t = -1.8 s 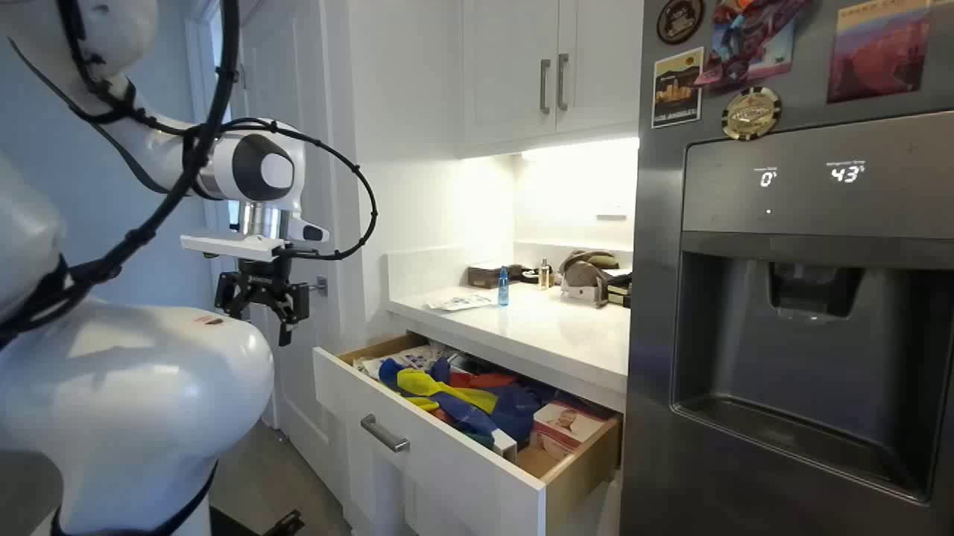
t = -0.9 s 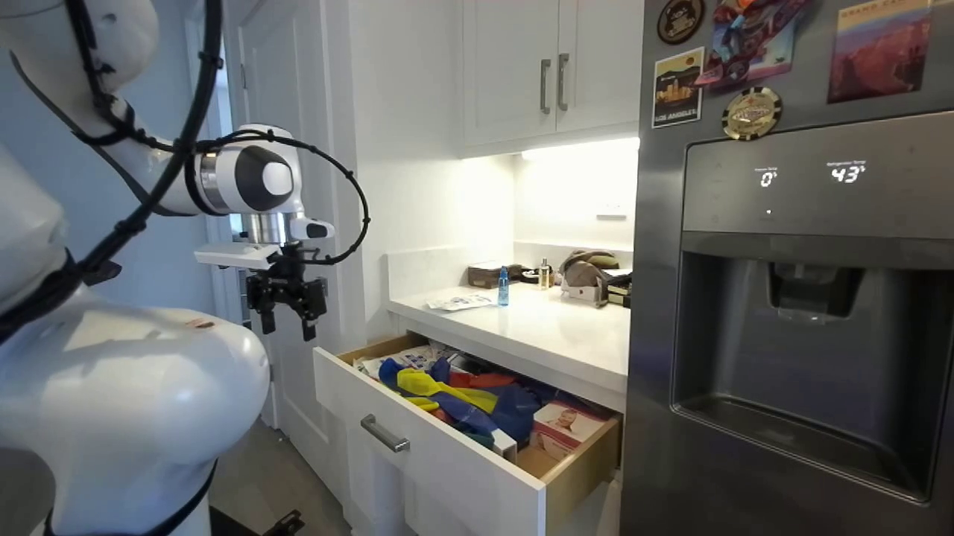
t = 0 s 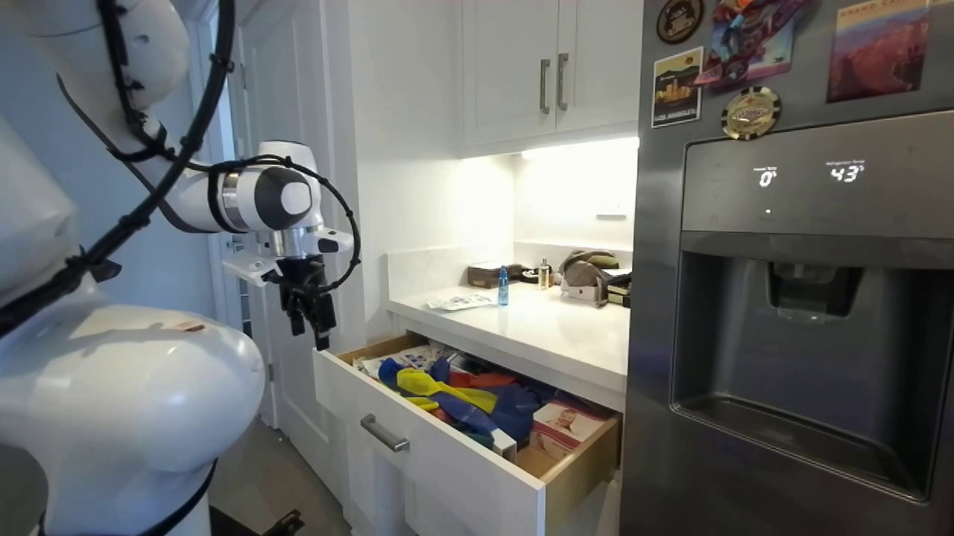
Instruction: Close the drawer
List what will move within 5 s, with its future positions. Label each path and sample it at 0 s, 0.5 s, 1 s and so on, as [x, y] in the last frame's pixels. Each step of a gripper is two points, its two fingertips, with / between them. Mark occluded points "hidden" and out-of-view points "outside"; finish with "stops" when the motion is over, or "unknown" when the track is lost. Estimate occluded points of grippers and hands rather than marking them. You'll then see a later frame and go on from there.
gripper: [324, 348]/[301, 334] [332, 353]/[325, 331] [337, 357]/[337, 332] [353, 367]/[370, 341] [334, 399]/[368, 373] [339, 403]/[375, 376] [335, 410]/[374, 385] [321, 425]/[361, 398] [327, 442]/[365, 412] [345, 467]/[379, 435] [360, 466]/[391, 433]

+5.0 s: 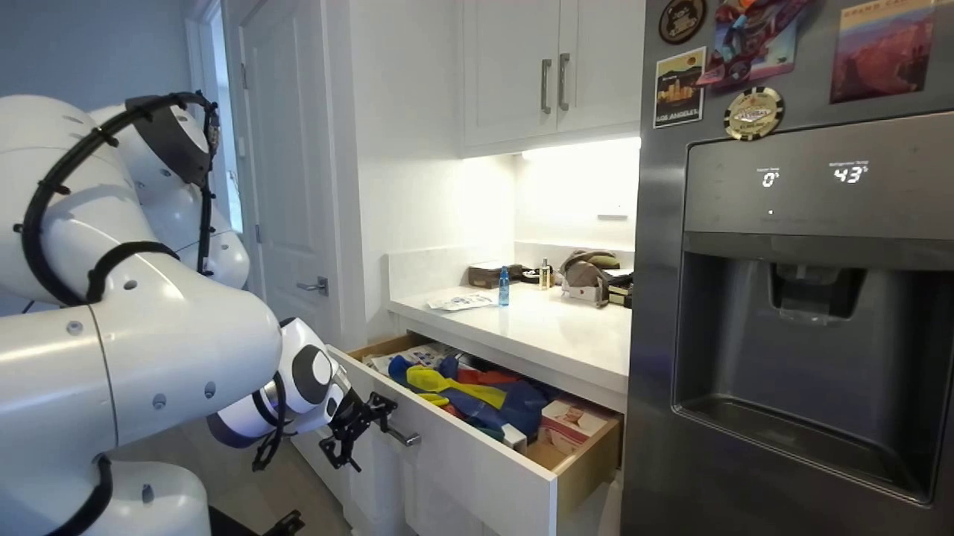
white drawer with metal handle: [468, 421] [474, 420] [473, 420] [472, 420] [470, 421] [474, 420] [478, 419] [485, 416] [493, 412] [498, 410] [502, 409]
gripper: [360, 466]/[391, 433] [358, 450]/[386, 417] [356, 436]/[382, 400] [373, 439]/[393, 409] [391, 415]/[397, 406] [398, 409]/[398, 408] [411, 404]/[411, 404] [426, 386]/[426, 385] [451, 370]/[451, 370] [482, 370]/[483, 369] [496, 361]/[496, 361]

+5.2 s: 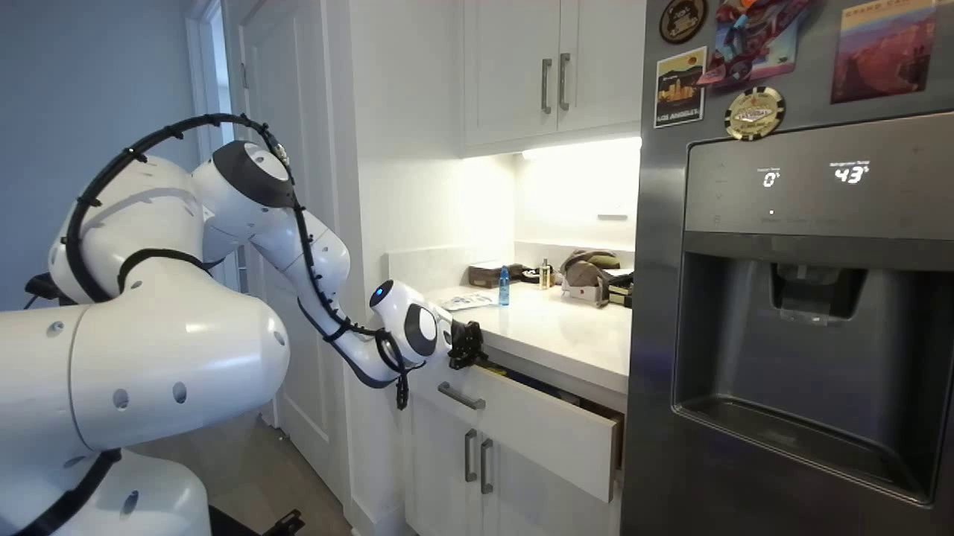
gripper: [484, 357]/[484, 357] [455, 338]/[455, 338] [424, 405]/[424, 404] [435, 408]/[435, 408] [460, 372]/[460, 372] [469, 368]/[469, 368] [472, 368]/[472, 368] [469, 367]/[469, 367] [417, 380]/[417, 379] [397, 412]/[396, 405] [413, 367]/[413, 343]

